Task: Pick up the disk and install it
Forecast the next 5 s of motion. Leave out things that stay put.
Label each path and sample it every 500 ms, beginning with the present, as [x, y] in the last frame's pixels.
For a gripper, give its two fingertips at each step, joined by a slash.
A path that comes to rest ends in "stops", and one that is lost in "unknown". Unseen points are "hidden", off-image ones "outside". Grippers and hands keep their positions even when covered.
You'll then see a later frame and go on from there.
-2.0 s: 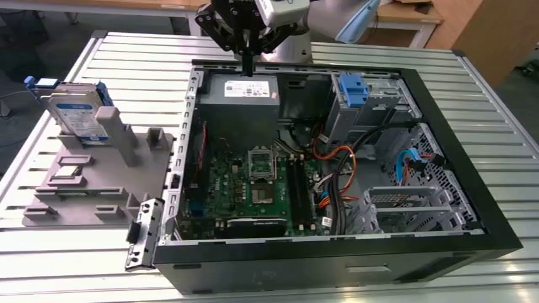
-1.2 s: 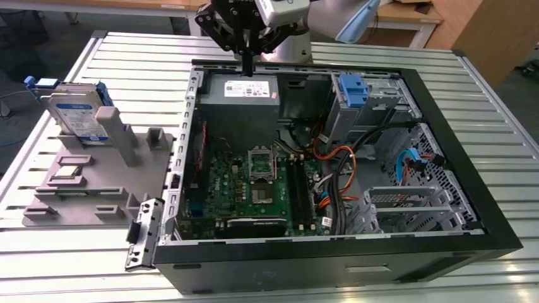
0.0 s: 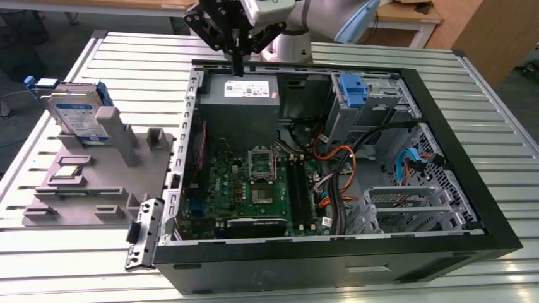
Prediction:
gripper: [243, 76]/[243, 76] [236, 76]/[236, 76] [227, 76]/[227, 76] [221, 76]/[221, 76] [220, 76]/[219, 76] [219, 76]/[219, 76] [218, 76]/[218, 76] [214, 76]/[214, 76] [209, 76]/[209, 76] [203, 76]/[203, 76] [199, 76]/[199, 76]

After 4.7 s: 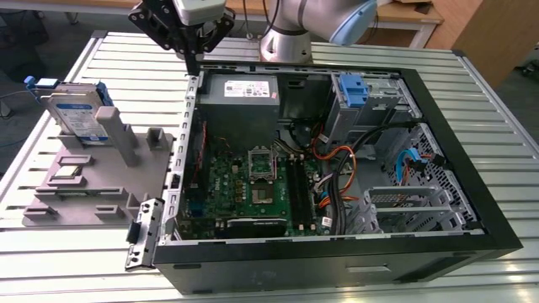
gripper: [201, 76]/[201, 76] [199, 76]/[199, 76] [199, 76]/[198, 76] [199, 76]/[198, 76] [196, 76]/[196, 76] [189, 77]/[189, 77] [181, 77]/[181, 77] [174, 78]/[174, 78] [167, 78]/[167, 78] [157, 79]/[157, 79] [147, 79]/[147, 79]

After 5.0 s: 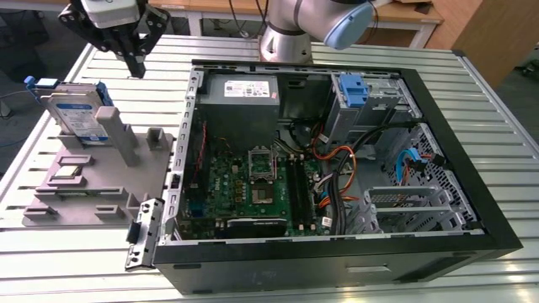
gripper: [147, 79]/[147, 79] [136, 80]/[136, 80] [128, 81]/[128, 81] [120, 81]/[120, 81] [113, 81]/[113, 81] [107, 81]/[107, 81] [103, 82]/[103, 82] [98, 82]/[98, 82] [94, 82]/[93, 82] [90, 82]/[90, 82] [86, 82]/[85, 82]

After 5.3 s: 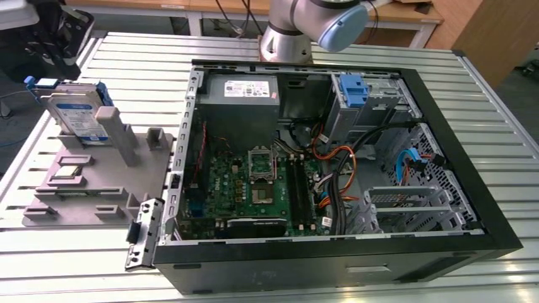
gripper: [82, 83]/[81, 83] [74, 83]/[74, 83] [70, 83]/[70, 83] [71, 84]/[70, 84] [68, 86]/[68, 86] stops

